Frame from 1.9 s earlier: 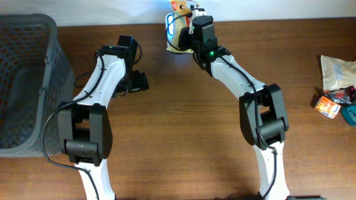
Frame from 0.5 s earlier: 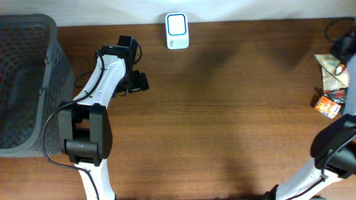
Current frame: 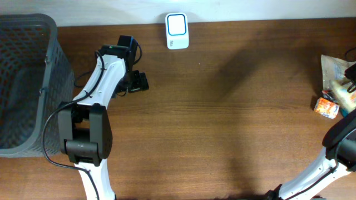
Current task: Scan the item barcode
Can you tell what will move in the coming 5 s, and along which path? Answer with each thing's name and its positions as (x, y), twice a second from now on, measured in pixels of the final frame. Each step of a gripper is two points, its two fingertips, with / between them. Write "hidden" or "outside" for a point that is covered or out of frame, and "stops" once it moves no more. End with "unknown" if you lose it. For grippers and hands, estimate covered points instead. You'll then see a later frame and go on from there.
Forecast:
robot's right gripper: outside outside (311, 75)/(342, 93) (266, 130)/(295, 143) (258, 128)/(285, 141) (242, 117)/(269, 117) (240, 124)/(266, 119) (247, 122)/(275, 119) stops

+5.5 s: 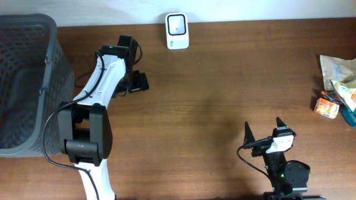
robot's left gripper: (117, 96)/(142, 90) (116, 99)/(141, 93) (103, 89)/(131, 85) (88, 126)/(121, 128) (81, 131)/(114, 130) (84, 124)/(116, 122) (86, 127)/(117, 125) stops

